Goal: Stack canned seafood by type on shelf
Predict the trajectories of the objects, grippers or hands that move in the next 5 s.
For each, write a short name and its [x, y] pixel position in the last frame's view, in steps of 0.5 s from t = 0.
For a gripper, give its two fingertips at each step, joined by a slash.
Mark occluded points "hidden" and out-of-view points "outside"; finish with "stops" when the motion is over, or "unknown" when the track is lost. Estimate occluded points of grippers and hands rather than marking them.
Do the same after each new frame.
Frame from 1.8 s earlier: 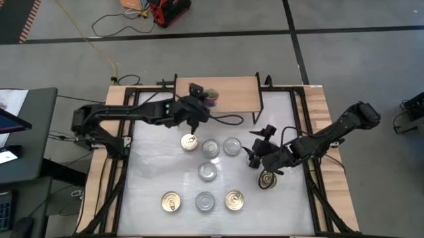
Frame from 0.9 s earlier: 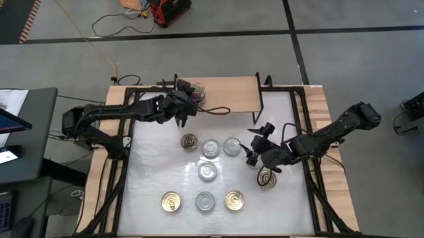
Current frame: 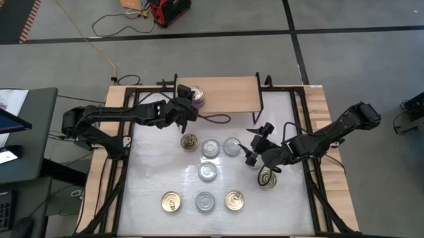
gold-lidded can with purple label: [195, 95] [195, 95] [195, 95] [195, 93] [191, 118] [176, 170] [167, 182] stops
gold-lidded can with purple label: [197, 99] [197, 99] [197, 99] [197, 99] [196, 116] [201, 124] stops
robot's left gripper: [194, 92]/[192, 102] [194, 92]/[192, 103] [193, 95]/[191, 106] [193, 91]/[191, 103] [193, 117]/[191, 129] [192, 117]/[192, 130] [189, 124]/[190, 137] [175, 161]/[175, 174] [179, 175]/[179, 188] [180, 172]/[180, 188] [176, 175]/[176, 188]
robot's right gripper: [239, 144]/[247, 129] [238, 144]/[246, 129] [238, 144]/[246, 129] [237, 144]/[245, 129] [239, 143]/[246, 128] [241, 134]/[249, 118] [238, 138]/[244, 122] [236, 153]/[238, 137] [233, 152]/[235, 135] stops

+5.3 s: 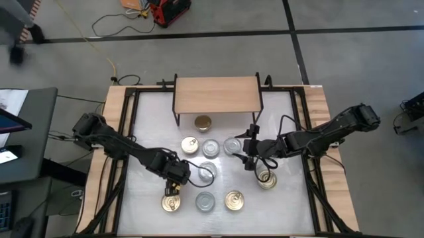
gold-lidded can with purple label: [170, 182] [184, 134] [198, 100] [204, 97] [205, 97] [205, 97] [200, 98] [192, 99] [188, 99] stops
robot's left gripper: [177, 174]/[177, 182] [184, 130]/[187, 137] [193, 98]/[197, 100] [200, 97]/[204, 98] [198, 89]/[205, 92] [201, 86]/[208, 95] [196, 87]/[203, 96] [181, 87]/[188, 97] [197, 102]/[200, 115] [192, 137]/[192, 149] [190, 144]/[189, 155]
robot's right gripper: [232, 153]/[235, 136] [234, 150]/[236, 134] [230, 151]/[231, 135] [229, 152]/[230, 135] [229, 152]/[230, 135] [228, 150]/[230, 133] [228, 151]/[229, 134] [228, 151]/[229, 134] [234, 151]/[235, 135] [249, 139]/[252, 122] [245, 142]/[249, 126]

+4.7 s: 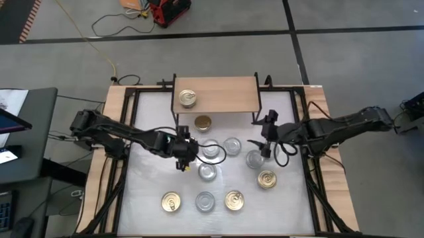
gold pull-tab can: [189, 145] [189, 145] [188, 146] [187, 147] [187, 154] [187, 161] [188, 166] [190, 166] [192, 165] [191, 160] [188, 119]
robot's left gripper: [192, 140]/[192, 152] [187, 145]/[186, 156] [184, 151]/[184, 153] [181, 156]/[181, 156] [180, 160]/[180, 160] [180, 164]/[180, 164] [182, 170]/[182, 171] [193, 157]/[187, 170] [191, 159]/[184, 170] [188, 158]/[184, 165] [189, 109]/[190, 118]

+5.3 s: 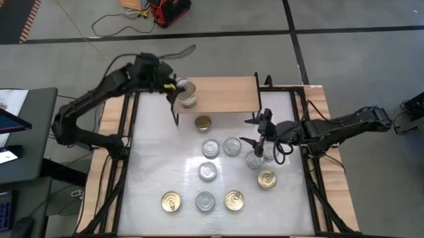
robot's left gripper: [181, 85]/[185, 90] [187, 85]/[190, 88] [184, 85]/[187, 88] [187, 84]/[190, 86] [188, 85]/[191, 87] [188, 85]/[191, 87] [187, 87]/[191, 90] [189, 89]/[193, 92] [188, 88]/[192, 91] [187, 87]/[192, 91] [185, 86]/[190, 90]
robot's right gripper: [240, 138]/[244, 121] [225, 126]/[231, 109] [205, 98]/[209, 82] [200, 95]/[200, 79] [201, 95]/[201, 79] [199, 98]/[199, 82] [198, 100]/[198, 84] stops

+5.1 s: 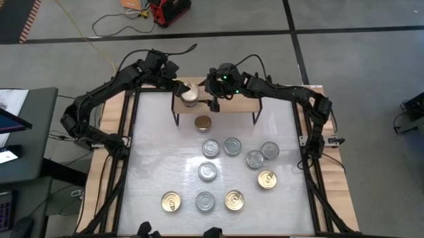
gold-lidded can with purple label: [203, 123] [203, 123] [203, 123] [203, 123] [203, 123] [202, 125] [201, 127] [200, 131] [197, 138] [199, 139] hidden
robot's left gripper: [184, 85]/[189, 89] [181, 78]/[186, 85] [187, 95]/[187, 107] [200, 124]/[199, 136] [205, 125]/[209, 134] [205, 122]/[209, 128] [201, 122]/[204, 128] [197, 138]/[198, 141] [196, 150]/[196, 153] [204, 137]/[201, 150] [203, 134]/[198, 145]
robot's right gripper: [198, 102]/[198, 86] [198, 101]/[199, 85] [214, 101]/[216, 85] [231, 119]/[234, 104] [236, 131]/[241, 116] [240, 143]/[245, 127] [241, 148]/[245, 132] stops

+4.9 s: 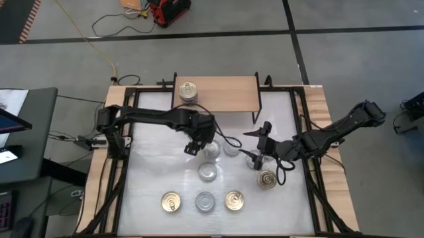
gold-lidded can with purple label: hidden [195, 137] [192, 137] hidden [196, 78] [193, 82] [190, 86] [189, 87] stops
robot's left gripper: [205, 134]/[200, 146] [198, 136]/[192, 146] [191, 137]/[187, 144] [206, 118]/[206, 127] [192, 74]/[197, 79] [188, 75]/[191, 78] [186, 81]/[189, 84] [187, 81]/[190, 83] [187, 80]/[190, 82] [185, 80]/[190, 83] [183, 80]/[189, 85]
robot's right gripper: [239, 150]/[243, 134] [239, 146]/[243, 131] [237, 144]/[242, 128] [238, 144]/[242, 128] [233, 126]/[238, 110] [222, 105]/[226, 90] [202, 97]/[205, 82] stops

